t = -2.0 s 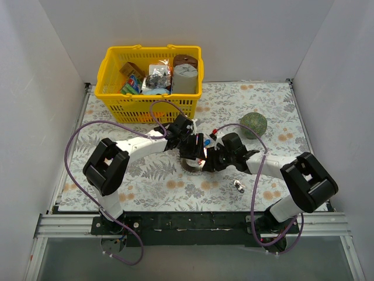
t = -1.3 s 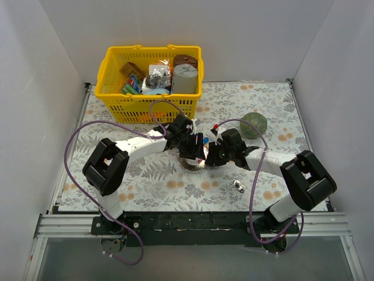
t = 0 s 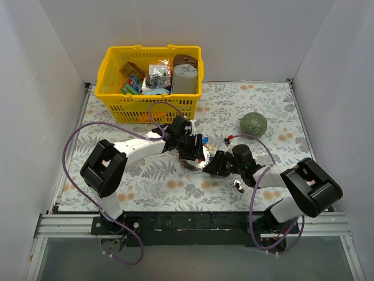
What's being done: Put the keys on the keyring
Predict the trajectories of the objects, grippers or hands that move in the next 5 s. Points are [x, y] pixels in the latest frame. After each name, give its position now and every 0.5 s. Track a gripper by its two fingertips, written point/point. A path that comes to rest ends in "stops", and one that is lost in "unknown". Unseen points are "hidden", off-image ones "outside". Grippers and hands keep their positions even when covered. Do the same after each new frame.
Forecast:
metal keyring disc with tagged keys: [194, 158] [194, 158] [194, 157] [198, 152] [196, 154] [194, 158] [197, 167] stops
robot's left gripper: [195, 160]/[205, 160] [195, 160]/[205, 160] [195, 161]/[204, 161] [194, 160]/[203, 160] [194, 142]/[203, 143] [192, 132]/[199, 140] [195, 139]/[196, 147] [198, 142]/[198, 147] [199, 145]/[199, 149] [200, 148]/[200, 149] [198, 149]/[198, 150]
robot's right gripper: [203, 169]/[208, 170] [206, 162]/[211, 163] [207, 163]/[209, 164] [210, 159]/[210, 159] [206, 148]/[206, 148] [202, 143]/[202, 143] [201, 149]/[201, 149] [201, 149]/[201, 149] [201, 149]/[201, 149] [201, 149]/[201, 149] [213, 143]/[212, 130]

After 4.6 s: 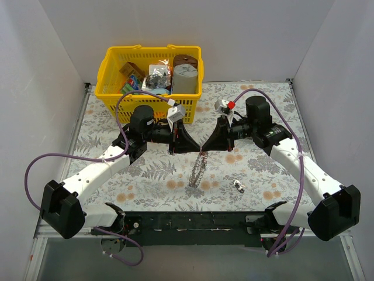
metal keyring disc with tagged keys: [198, 169] [198, 167] [198, 165] [197, 166] [196, 167] [197, 167] [197, 168] [197, 168] [197, 167] [196, 174] [194, 192]
robot's right gripper: [201, 148]/[201, 148] [214, 140]/[214, 127] [211, 142]/[211, 134] [198, 146]/[198, 143] [198, 146]/[198, 146] [200, 147]/[199, 141] [200, 147]/[200, 144] [200, 147]/[200, 147] stops

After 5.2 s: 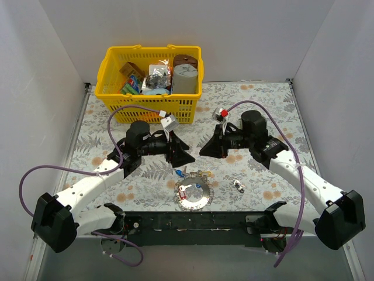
metal keyring disc with tagged keys: [193, 193] [193, 193] [189, 183] [192, 178] [192, 178] [192, 178] [192, 178] [192, 178] [192, 177] [193, 176] [193, 167]
robot's left gripper: [189, 148]/[195, 159] [170, 161]/[184, 163] [163, 162]/[179, 160] [165, 175]/[180, 170] [166, 178]/[179, 173] [169, 179]/[178, 175] [175, 176]/[179, 174] [172, 173]/[177, 171] [173, 173]/[177, 172] [175, 173]/[176, 173] [177, 159]/[178, 159]
robot's right gripper: [199, 153]/[199, 152] [197, 183]/[199, 181] [192, 176]/[194, 175] [195, 168]/[197, 167] [187, 175]/[192, 171] [185, 181]/[191, 177] [184, 180]/[189, 176] [185, 175]/[190, 172] [186, 175]/[192, 171] [187, 175]/[193, 171] [188, 166]/[193, 162]

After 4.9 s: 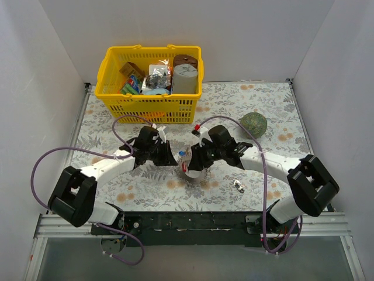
metal keyring disc with tagged keys: [195, 169] [183, 157] [190, 163] [195, 164] [192, 163] [190, 161] [191, 158] [191, 155] [193, 159] [196, 158] [198, 154]
robot's left gripper: [176, 164]/[177, 164] [182, 144]/[183, 145] [187, 147]/[188, 148] [189, 148]/[189, 149] [190, 147]/[190, 148] [190, 143]/[192, 146] [187, 130]/[191, 138] [191, 134]/[192, 139] [192, 132]/[192, 135] stops
robot's right gripper: [188, 168]/[193, 164] [193, 153]/[199, 140] [195, 153]/[199, 137] [193, 150]/[194, 138] [191, 150]/[191, 146] [190, 146]/[190, 146] [196, 135]/[196, 135] [196, 135]/[196, 135] [196, 136]/[196, 136] [196, 137]/[196, 137] [196, 140]/[196, 133]

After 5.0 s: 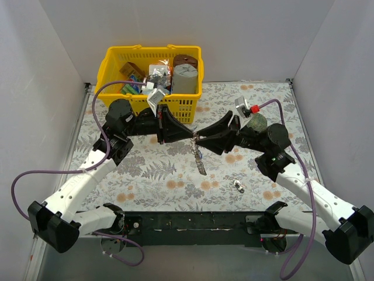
metal keyring disc with tagged keys: [198, 154] [193, 145] [196, 155] [196, 158] [194, 157] [193, 155] [197, 154] [201, 156] [203, 152] stops
robot's left gripper: [193, 133]/[193, 134] [193, 127]/[193, 128] [193, 137]/[193, 138] [194, 138]/[195, 139] [193, 135]/[195, 137] [187, 127]/[193, 138] [196, 129]/[197, 134] [197, 130]/[197, 135] [199, 130]/[200, 134] [201, 127]/[202, 132] [204, 128]/[205, 132]
robot's right gripper: [196, 141]/[197, 132] [202, 129]/[206, 113] [197, 139]/[197, 130] [196, 138]/[196, 133] [194, 136]/[194, 136] [198, 134]/[198, 134] [201, 133]/[201, 133] [202, 133]/[202, 133] [206, 130]/[206, 130] stops

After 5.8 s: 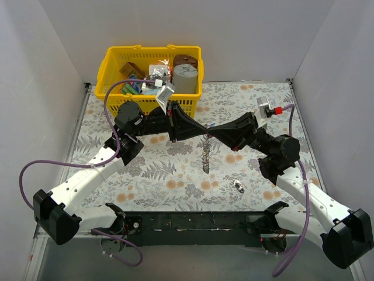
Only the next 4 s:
metal keyring disc with tagged keys: [206, 151] [199, 154] [194, 161] [192, 168] [193, 169] [193, 170] [191, 169] stops
key with black tag: [239, 186] [239, 186] [239, 186] [239, 186] [237, 187] [234, 187] [233, 183] [222, 169] [214, 160]
robot's left gripper: [207, 130]/[207, 131] [201, 135]/[202, 136] [193, 146]/[193, 147] [191, 151]/[192, 152] [191, 152]/[191, 153] stops
robot's right gripper: [208, 129]/[208, 129] [212, 135]/[215, 123] [219, 146]/[231, 144] [228, 172]/[240, 172] [230, 182]/[238, 182] [232, 181]/[232, 181] [231, 176]/[231, 176] [219, 158]/[219, 158] [212, 155]/[212, 155]

